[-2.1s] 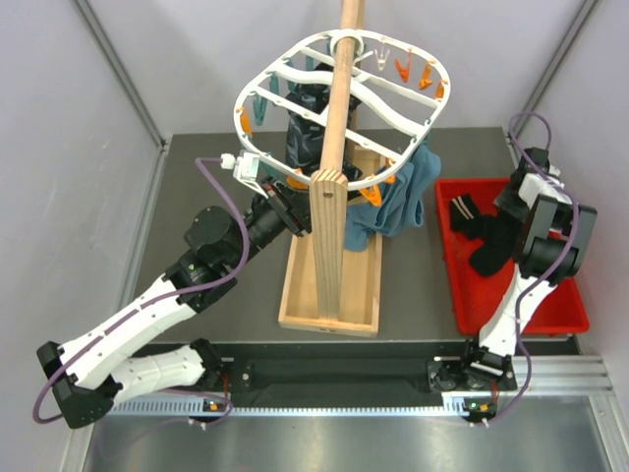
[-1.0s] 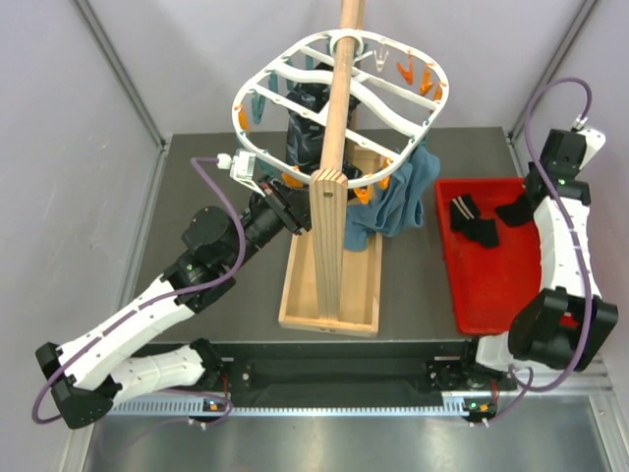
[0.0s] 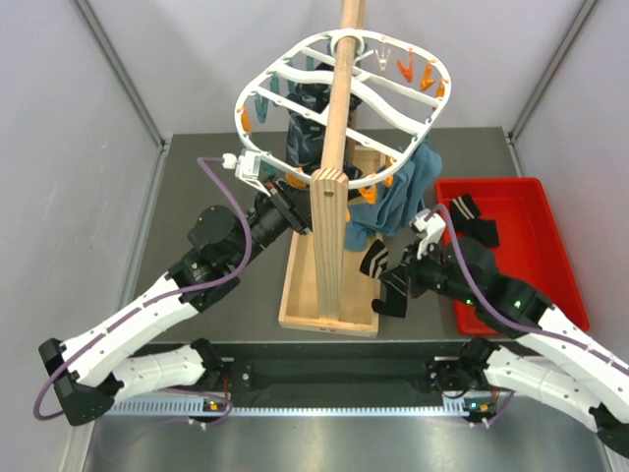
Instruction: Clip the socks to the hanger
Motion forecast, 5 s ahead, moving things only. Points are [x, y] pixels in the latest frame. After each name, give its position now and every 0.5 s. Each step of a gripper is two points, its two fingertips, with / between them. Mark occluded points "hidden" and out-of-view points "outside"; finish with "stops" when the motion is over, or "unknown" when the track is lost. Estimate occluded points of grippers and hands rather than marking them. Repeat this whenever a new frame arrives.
black sock with white stripes: [386, 281] [375, 267] [366, 258] [363, 257] [362, 255] [362, 254] [365, 254] [364, 252] [363, 249] [358, 249] [352, 252]
robot's left gripper: [336, 188]/[340, 189] [343, 186]/[347, 187] [344, 183]/[348, 183] [344, 183]/[348, 184] [345, 183]/[348, 184] [345, 184]/[348, 184] [344, 184]/[348, 184] [344, 184]/[348, 185] [344, 184]/[348, 185] [337, 187]/[346, 187] [318, 193]/[337, 193]
robot's right gripper: [383, 273]/[383, 273] [375, 249]/[375, 248] [367, 245]/[367, 244] [364, 243]/[364, 243] [361, 243]/[362, 242] [360, 237]/[360, 237] [365, 240]/[365, 240] [362, 239]/[363, 239] [361, 234]/[362, 234] [359, 232]/[360, 231] [350, 228]/[351, 228]

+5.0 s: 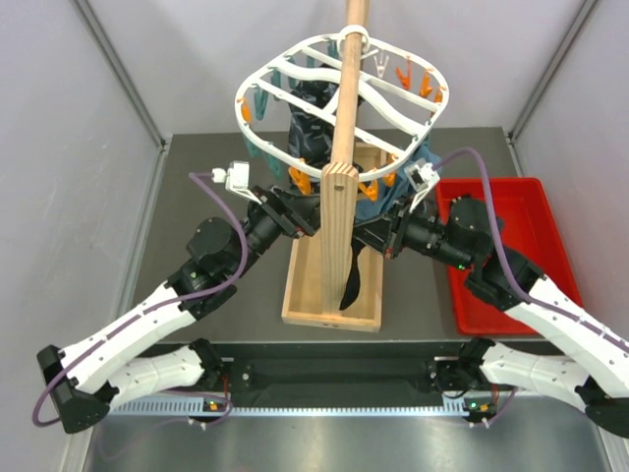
black sock with white stripes: [352, 253] [356, 244] [379, 230] [405, 233] [409, 221] [419, 213] [414, 207] [397, 221] [380, 232] [373, 209] [364, 243]
robot's left gripper: [318, 194]/[336, 194] [290, 203]/[308, 208] [257, 231]/[271, 238] [269, 259]/[282, 264] [264, 261]/[277, 265] [273, 259]/[289, 260] [280, 245]/[298, 243] [294, 221]/[315, 215] [315, 202]/[338, 197] [323, 201]/[345, 197] [333, 205]/[354, 201]
robot's right gripper: [350, 228]/[350, 228] [354, 219]/[354, 218] [388, 209]/[389, 209] [413, 204]/[415, 204] [417, 192]/[420, 192] [427, 184]/[430, 185] [418, 177]/[422, 177] [406, 198]/[416, 196] [410, 217]/[422, 213] [398, 236]/[405, 223] [371, 230]/[373, 227]

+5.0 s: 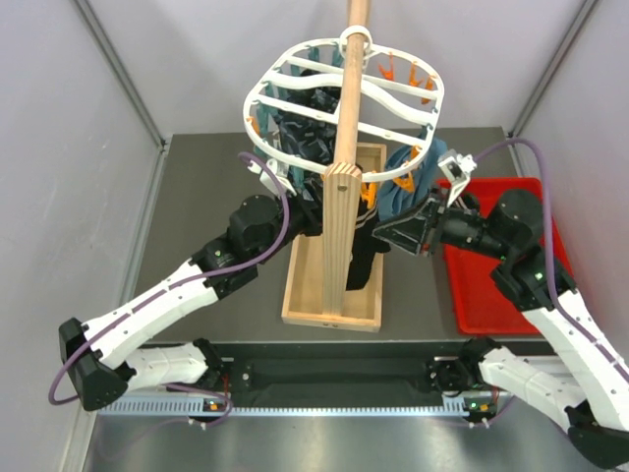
black sock with white stripes: [365, 244] [361, 236] [371, 219] [383, 220] [382, 219] [386, 220] [375, 230] [373, 232] [372, 228] [370, 228] [367, 230]
robot's left gripper: [333, 205]/[354, 201] [338, 208]/[359, 204] [329, 210]/[347, 207] [320, 222]/[332, 222] [317, 201]/[326, 204] [335, 188]/[346, 191] [345, 183]/[354, 186] [355, 184]/[359, 185] [354, 185]/[357, 187] [346, 187]/[348, 188] [352, 190]/[354, 191]
robot's right gripper: [374, 229]/[376, 225] [347, 233]/[350, 230] [353, 209]/[357, 206] [363, 197]/[368, 194] [365, 197]/[372, 194] [369, 201]/[379, 196] [366, 214]/[377, 204] [367, 225]/[378, 211] [354, 219]/[362, 205] [351, 217]/[361, 202] [352, 214]/[360, 200]

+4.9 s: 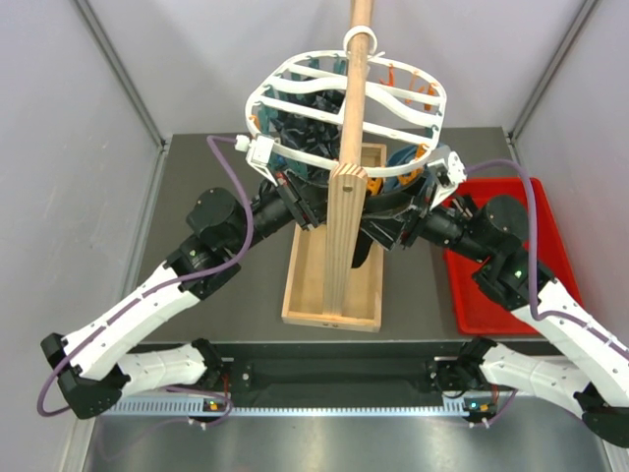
black sock with white stripes: [366, 229] [373, 231] [373, 234] [374, 234] [377, 227] [407, 209] [409, 206] [408, 208] [406, 208] [409, 213] [405, 213]
white round clip hanger: [346, 113] [347, 113] [345, 111] [346, 111] [351, 107] [366, 101] [368, 102] [363, 104] [359, 106] [347, 111] [340, 114]
wooden stand with tray base: [344, 192] [344, 192] [344, 192] [344, 192] [344, 192] [345, 192] [344, 192] [340, 194] [338, 196] [325, 200] [323, 202]
robot's left gripper: [352, 190]/[354, 191] [353, 191]/[355, 192] [353, 190]/[355, 191] [350, 190]/[354, 192] [340, 190]/[349, 189] [371, 186]/[382, 184] [377, 190]/[385, 191] [363, 189]/[373, 191] [368, 189]/[375, 192] [333, 205]/[346, 207] [292, 227]/[302, 226]
robot's right gripper: [352, 216]/[359, 201] [354, 204]/[362, 191] [352, 196]/[355, 190] [354, 196]/[355, 192] [359, 198]/[362, 195] [385, 187]/[389, 184] [390, 185]/[394, 183] [387, 188]/[390, 186] [382, 184]/[385, 182] [380, 181]/[383, 178] [379, 179]/[382, 177]

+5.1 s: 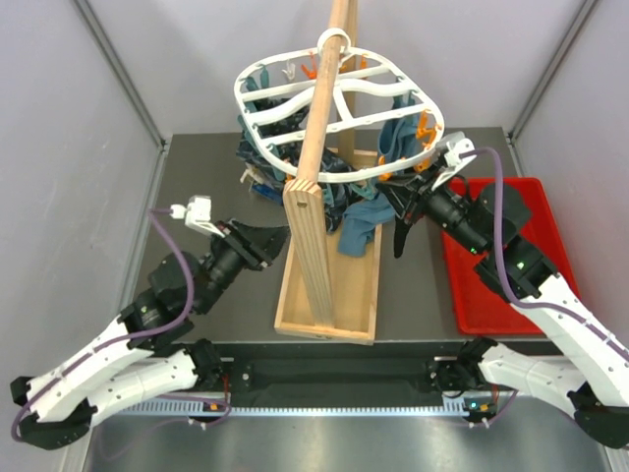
black sock with white stripes: [404, 213] [405, 218] [407, 219] [414, 226] [409, 221] [407, 222] [406, 226] [403, 220] [394, 222] stops
white round clip hanger: [338, 115] [334, 115] [352, 115] [356, 116] [356, 116] [355, 116] [354, 116] [349, 114] stops
wooden stand with tray base: [322, 203] [322, 203] [337, 204] [336, 204] stops
robot's left gripper: [283, 227]/[292, 226] [299, 209]/[307, 211] [351, 195]/[359, 197] [353, 190]/[360, 191] [353, 190]/[360, 191] [354, 190]/[361, 191] [354, 190]/[361, 191] [354, 191]/[361, 191] [346, 189]/[354, 190] [346, 183]/[357, 185] [343, 180]/[353, 180]
robot's right gripper: [379, 180]/[382, 178] [373, 192]/[376, 189] [376, 200]/[379, 198] [379, 210]/[390, 199] [373, 233]/[383, 216] [377, 232]/[384, 216] [362, 214]/[373, 200] [359, 207]/[368, 195] stops

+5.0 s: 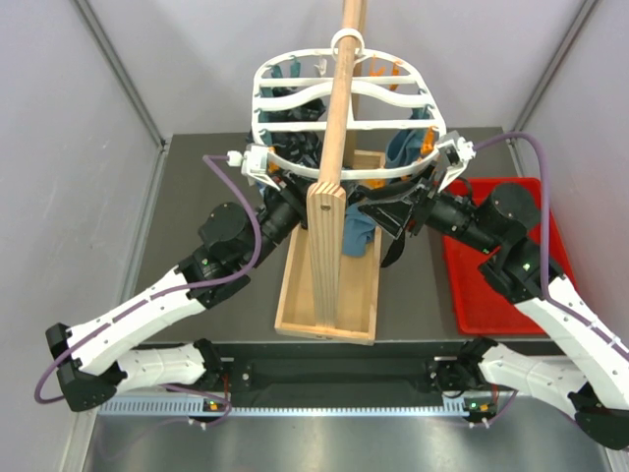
robot's left gripper: [343, 180]/[353, 180] [346, 180]/[351, 180] [352, 184]/[356, 184] [352, 183]/[356, 184] [352, 184]/[356, 184] [353, 184]/[356, 184] [351, 185]/[355, 185] [347, 188]/[354, 186] [353, 182]/[362, 178] [353, 175]/[361, 172] [354, 173]/[361, 172]
robot's right gripper: [359, 203]/[367, 192] [367, 210]/[376, 199] [359, 218]/[366, 203] [354, 217]/[362, 202] [358, 211]/[367, 198] [351, 202]/[355, 194] [351, 197]/[352, 196] [355, 194]/[356, 192] [362, 188]/[363, 186] stops

